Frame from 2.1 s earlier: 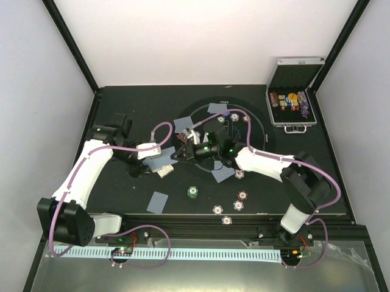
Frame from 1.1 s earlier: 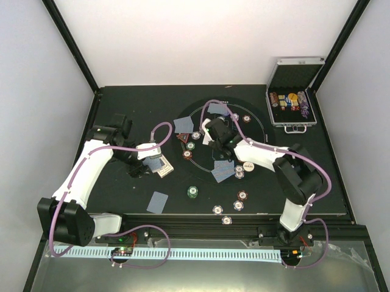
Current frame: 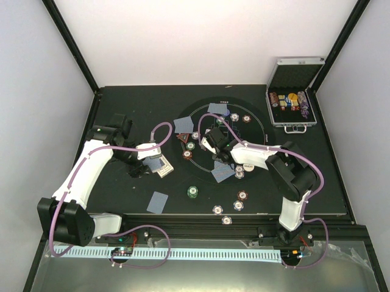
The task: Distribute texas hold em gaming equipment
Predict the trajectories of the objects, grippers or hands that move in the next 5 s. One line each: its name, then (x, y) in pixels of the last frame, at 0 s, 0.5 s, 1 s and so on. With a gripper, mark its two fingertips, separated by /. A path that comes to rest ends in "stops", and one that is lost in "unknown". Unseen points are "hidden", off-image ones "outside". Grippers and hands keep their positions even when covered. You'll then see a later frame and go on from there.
playing card with many black pips: hidden hidden (218, 143) (219, 140) (220, 138) (221, 136) (222, 136) hidden hidden (222, 136) (222, 136)
right gripper: (218, 158)/(221, 158) (219, 155)/(222, 155) (217, 157)/(225, 157) (216, 159)/(231, 159) (216, 157)/(232, 156) (218, 153)/(232, 150) (218, 144)/(229, 142) (200, 145)/(205, 149) (175, 153)/(178, 160) (157, 162)/(159, 166) (150, 161)/(152, 164)

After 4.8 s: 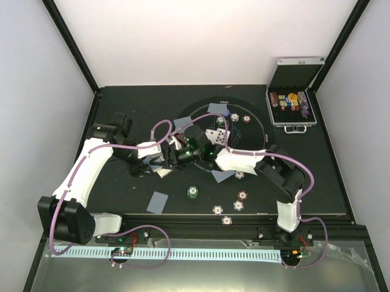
playing card with black pips: (154, 161) (155, 161) (165, 156) (175, 152) (186, 147) hidden hidden hidden hidden (229, 138) (230, 138)
right gripper: (151, 161)/(153, 164) (150, 162)/(151, 164) (162, 156)/(163, 158) (173, 151)/(174, 153) (185, 145)/(186, 147) (210, 144)/(213, 145) (221, 146)/(223, 146) (222, 147)/(225, 147) (224, 148)/(227, 148) (233, 139)/(235, 141) (232, 131)/(236, 135)

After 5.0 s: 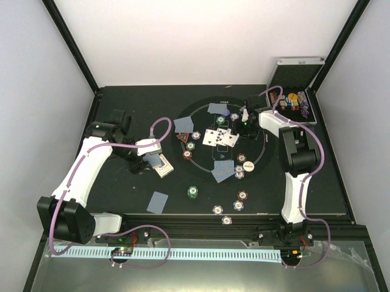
right gripper: (232, 131)/(236, 134) (232, 126)/(235, 130) (232, 124)/(236, 129) (232, 130)/(235, 134) (231, 131)/(234, 135) (229, 130)/(233, 134) (212, 133)/(216, 139) (174, 146)/(176, 154) (154, 159)/(156, 163) (150, 159)/(152, 162) (152, 158)/(154, 161)

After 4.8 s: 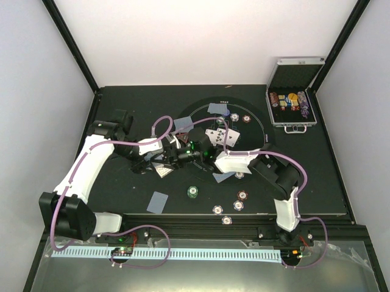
blue-backed playing card: (154, 159) (154, 159) (155, 159) (156, 159) (160, 158) (168, 156) (189, 144) (215, 136) (240, 134) (241, 135) hidden
right gripper: (151, 159)/(152, 162) (156, 156)/(157, 159) (155, 158)/(156, 160) (154, 160)/(155, 161) (160, 158)/(161, 160) (167, 155)/(168, 157) (188, 143)/(190, 145) (215, 135)/(216, 137) (240, 133)/(241, 135) (247, 129)/(250, 135) (217, 137)/(221, 144)

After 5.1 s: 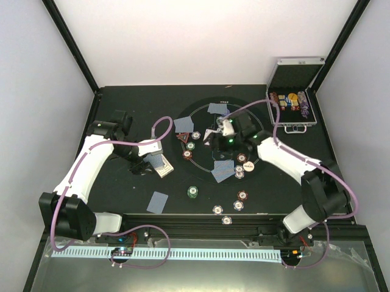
deck of blue-backed cards: (154, 160) (155, 160) (155, 160) (155, 161) (156, 161) (156, 161) (156, 162) (157, 162) (156, 163) (150, 172) (147, 178)
blue-backed playing card: hidden hidden hidden (156, 160) (157, 160) (157, 161) (159, 161) (165, 159) (182, 153) (232, 135) (246, 136)
left gripper: (152, 169)/(150, 158) (153, 169)/(150, 158) (153, 169)/(151, 159) (154, 169)/(152, 159) (154, 170)/(152, 160) (154, 170)/(152, 160) (155, 170)/(152, 160) (154, 171)/(152, 161) (153, 171)/(151, 162) (147, 179)/(146, 170) (145, 184)/(145, 175)
right gripper: (205, 140)/(209, 148) (186, 147)/(190, 154) (167, 154)/(170, 160) (154, 160)/(156, 164) (152, 162)/(154, 165) (151, 164)/(152, 166) (158, 160)/(159, 162) (165, 158)/(166, 160) (183, 151)/(184, 152) (232, 133)/(233, 135) (247, 132)/(251, 137)

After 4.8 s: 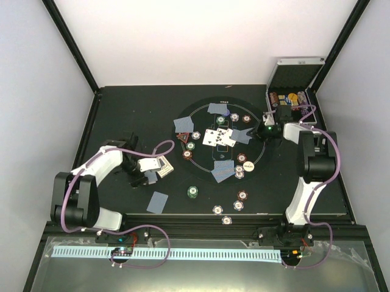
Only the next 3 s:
left gripper: (145, 184)/(144, 175) (146, 184)/(146, 176) (143, 175)/(144, 165) (143, 165)/(148, 152) (142, 160)/(131, 147) (143, 154)/(115, 145) (145, 145)/(112, 140)
right gripper: (247, 133)/(248, 134) (247, 131)/(256, 142) (256, 127)/(261, 137) (271, 131)/(277, 130) (280, 140)/(302, 142) (277, 142)/(311, 150) (271, 139)/(307, 144)

